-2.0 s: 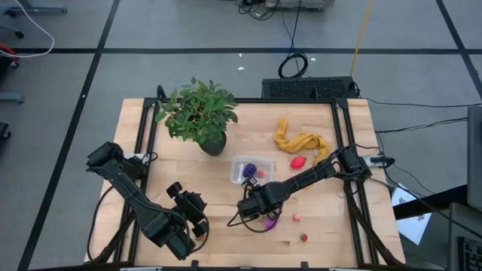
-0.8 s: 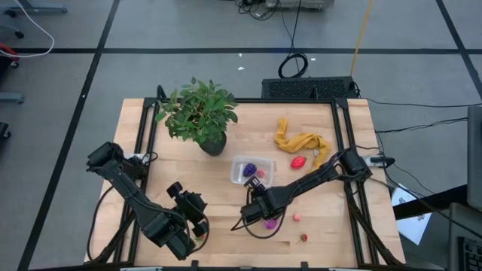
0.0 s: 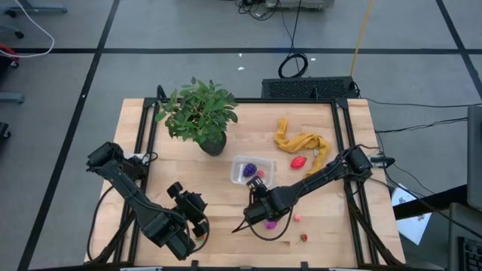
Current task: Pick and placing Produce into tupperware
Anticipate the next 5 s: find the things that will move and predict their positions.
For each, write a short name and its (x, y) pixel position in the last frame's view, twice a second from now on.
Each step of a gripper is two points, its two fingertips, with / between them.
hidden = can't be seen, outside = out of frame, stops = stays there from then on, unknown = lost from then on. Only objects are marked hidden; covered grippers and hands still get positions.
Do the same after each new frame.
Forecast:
robot's right gripper: (262, 196)/(259, 192) (265, 196)/(261, 192) (264, 196)/(261, 192) (262, 196)/(259, 191) (262, 196)/(259, 191) (261, 195)/(260, 193) (261, 195)/(259, 193) (260, 194)/(259, 194) (258, 194)/(258, 194) (253, 198)/(253, 198) (257, 182)/(257, 182)

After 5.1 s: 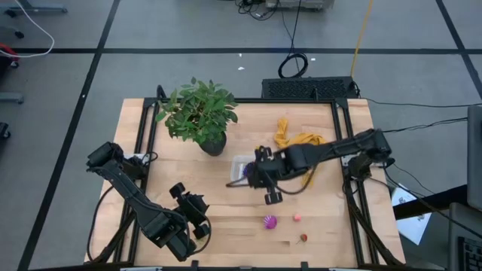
red strawberry with green top: hidden (259, 187) (259, 184) (261, 180) stops
robot's left gripper: (204, 197)/(210, 206) (205, 196)/(210, 205) (204, 195)/(209, 204) (203, 195)/(209, 204) (203, 195)/(209, 204) (203, 195)/(209, 204) (203, 195)/(209, 204) (203, 195)/(209, 204) (204, 219)/(209, 228) (197, 233)/(204, 238) (190, 231)/(199, 233)
robot's right gripper: (257, 181)/(257, 181) (260, 187)/(260, 187) (260, 182)/(260, 182) (263, 177)/(263, 177) (262, 176)/(262, 176) (262, 177)/(262, 177) (261, 178)/(261, 176) (264, 184)/(262, 178) (279, 211)/(275, 205) (282, 217)/(278, 210) (284, 216)/(280, 210)

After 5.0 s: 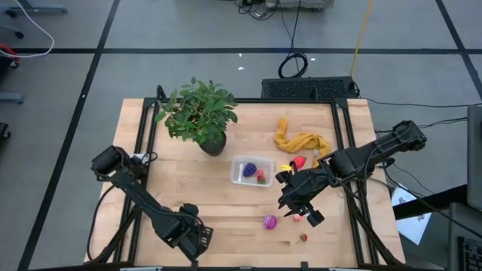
robot's left gripper: (190, 231)/(199, 233) (195, 234)/(203, 236) (196, 234)/(204, 237) (199, 238)/(207, 241) (200, 237)/(207, 240) (206, 230)/(214, 234) (212, 224)/(220, 229) (213, 224)/(220, 229) (215, 221)/(221, 227) (217, 222)/(222, 226) (222, 222)/(227, 227)

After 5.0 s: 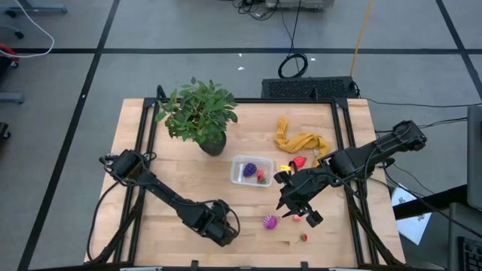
red strawberry with green top: hidden (236, 216) (244, 205) hidden hidden hidden hidden hidden hidden hidden hidden
robot's left gripper: (222, 222)/(227, 227) (233, 214)/(238, 220) (246, 196)/(251, 202) (245, 181)/(250, 186) (246, 176)/(252, 181) (243, 174)/(248, 178) (238, 173)/(244, 177) stops
robot's right gripper: (282, 217)/(277, 210) (283, 217)/(278, 210) (294, 210)/(289, 204) (301, 207)/(296, 200) (301, 207)/(296, 200) (299, 209)/(294, 202) stops

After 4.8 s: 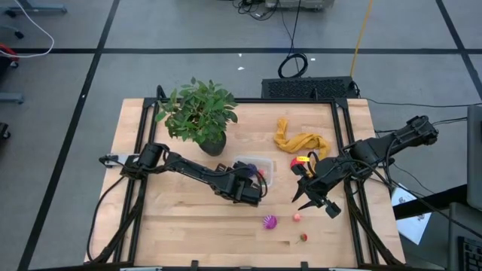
robot's left gripper: (237, 172)/(246, 177) (252, 176)/(262, 185) (226, 204)/(237, 217) (210, 218)/(221, 229) (179, 218)/(193, 222) (171, 209)/(185, 211) (168, 206)/(182, 208) stops
robot's right gripper: (298, 210)/(293, 203) (298, 210)/(293, 203) (303, 218)/(298, 211) (305, 221)/(300, 214) (305, 218)/(300, 212) (296, 187)/(293, 181) (298, 174)/(297, 168) (303, 171)/(301, 164) (303, 173)/(297, 162) (301, 169)/(295, 158) (300, 169)/(296, 157)

